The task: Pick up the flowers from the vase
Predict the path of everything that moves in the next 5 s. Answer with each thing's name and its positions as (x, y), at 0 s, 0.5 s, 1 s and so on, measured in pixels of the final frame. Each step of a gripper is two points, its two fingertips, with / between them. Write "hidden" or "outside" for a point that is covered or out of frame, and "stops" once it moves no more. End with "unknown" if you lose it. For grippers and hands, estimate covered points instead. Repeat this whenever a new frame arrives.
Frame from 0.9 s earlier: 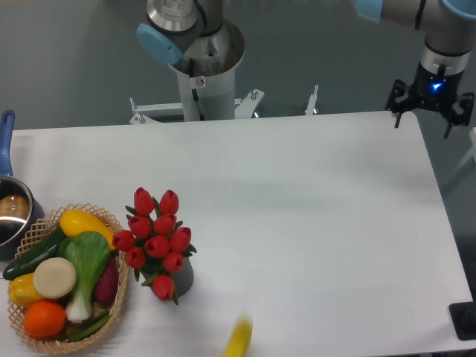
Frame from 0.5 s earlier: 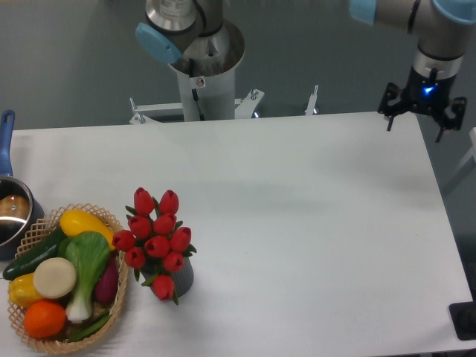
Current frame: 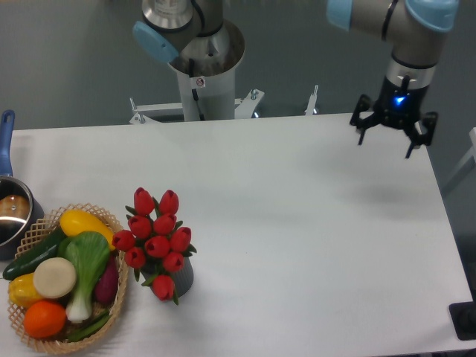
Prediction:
red tulip bouquet: (156, 241) (156, 241) (156, 241) (156, 241) (156, 241) (156, 241) (156, 241) (146, 242) (163, 236) (184, 229) (205, 221)
gripper: (408, 151)/(366, 139) (370, 176)/(325, 163) (310, 205)/(266, 182) (258, 229)/(219, 199) (212, 241)/(178, 207) (191, 251)/(159, 216) (179, 253)/(148, 217) (158, 239)/(158, 238) (167, 240)/(167, 240) (181, 233)/(181, 233) (197, 217)/(197, 217)

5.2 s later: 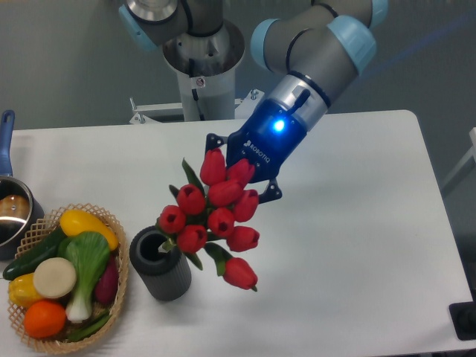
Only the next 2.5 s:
red tulip bouquet: (213, 216) (260, 198) (337, 199) (401, 202) (427, 206) (428, 210)
gripper: (200, 215)/(200, 215) (238, 200)/(238, 200) (313, 209)/(313, 209) (388, 202)/(388, 202) (425, 193)/(424, 193) (414, 185)/(412, 184)

